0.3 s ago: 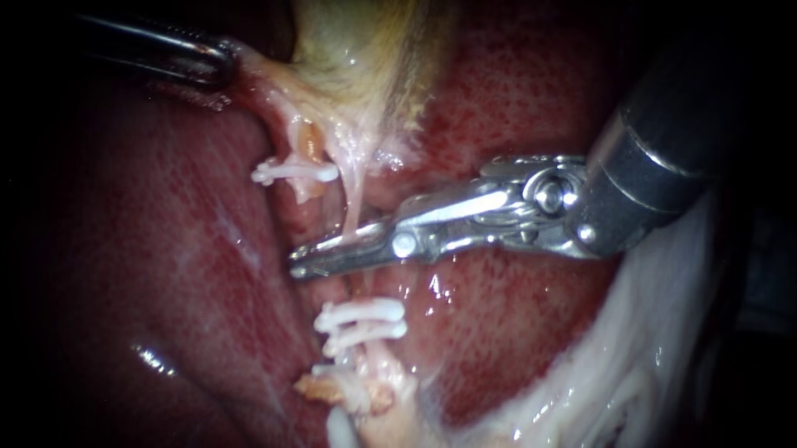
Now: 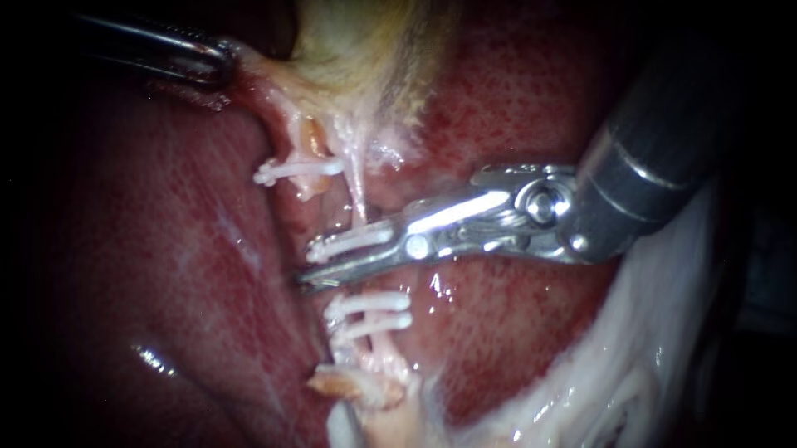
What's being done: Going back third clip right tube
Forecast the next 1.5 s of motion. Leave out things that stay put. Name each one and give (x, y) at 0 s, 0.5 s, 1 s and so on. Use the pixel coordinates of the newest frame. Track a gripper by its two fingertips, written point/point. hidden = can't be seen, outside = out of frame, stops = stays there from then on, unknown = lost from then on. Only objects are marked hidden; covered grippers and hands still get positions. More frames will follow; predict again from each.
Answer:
white surgical clip: (349, 241) (352, 234) (352, 234) (369, 235)
yellow-green gallbladder: (359, 60) (359, 60) (359, 60) (375, 66)
left gripper: (237, 56)/(229, 78) (234, 56)/(227, 78) (233, 55)/(225, 77) (258, 73)/(250, 93)
right gripper: (309, 253)/(299, 281) (394, 218)/(387, 277) (458, 223)/(456, 305) (492, 213)/(496, 297)

